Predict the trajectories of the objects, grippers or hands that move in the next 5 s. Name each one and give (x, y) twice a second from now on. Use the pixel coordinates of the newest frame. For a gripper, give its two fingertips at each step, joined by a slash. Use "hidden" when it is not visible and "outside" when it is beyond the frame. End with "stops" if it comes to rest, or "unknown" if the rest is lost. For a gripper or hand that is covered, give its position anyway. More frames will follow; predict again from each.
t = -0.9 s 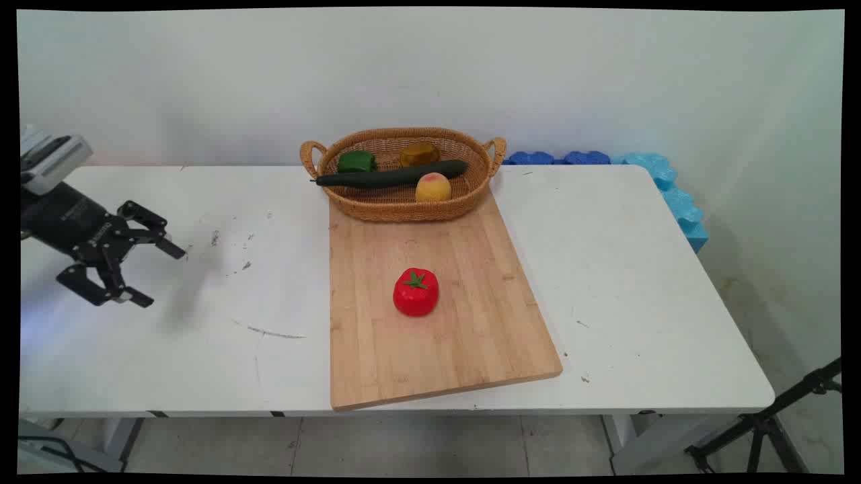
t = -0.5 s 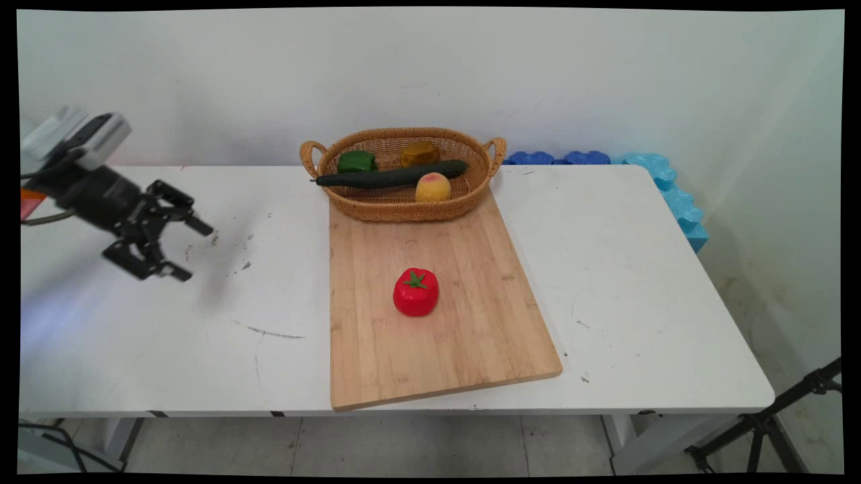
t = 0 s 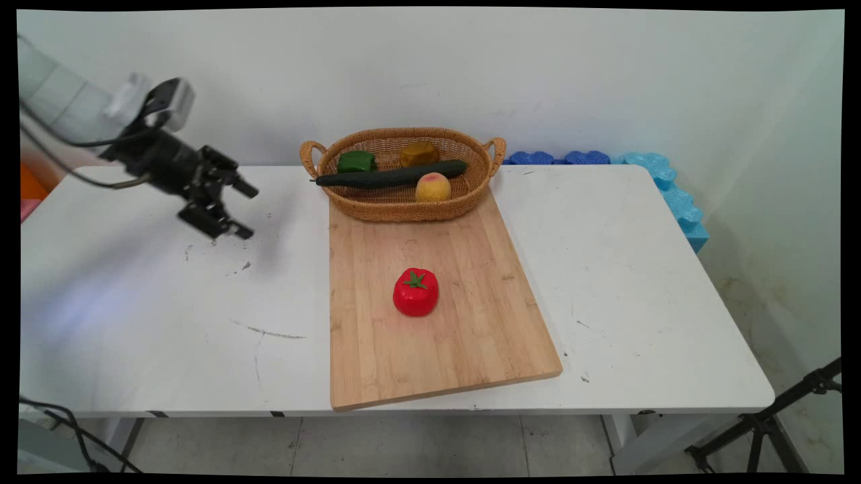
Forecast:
dark green cucumber: (391, 176) (391, 176) (391, 176) (391, 176) (391, 176) (392, 176) (395, 177) (395, 174) (386, 154) (375, 151) (366, 182)
black robot gripper: (250, 235)/(256, 192) (315, 194)/(307, 156) (348, 181)/(340, 149) (376, 178)/(368, 147) (390, 188)/(382, 157) (401, 196)/(392, 163) (399, 192)/(393, 167) (395, 185)/(393, 167) (388, 166)/(387, 150) (379, 163)/(377, 147) (372, 194)/(373, 178)

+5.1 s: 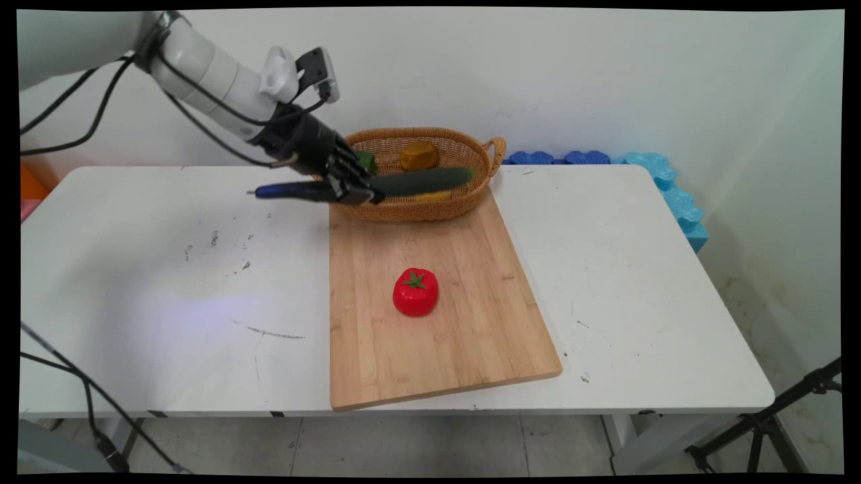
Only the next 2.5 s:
dark green cucumber: (365, 187) (365, 237) (377, 280) (399, 312) (418, 327) (430, 335)
black robot gripper: (371, 199)/(373, 183) (375, 250)/(376, 232) (388, 294)/(389, 275) (409, 327)/(410, 307) (426, 342)/(428, 321) (438, 350)/(439, 329)

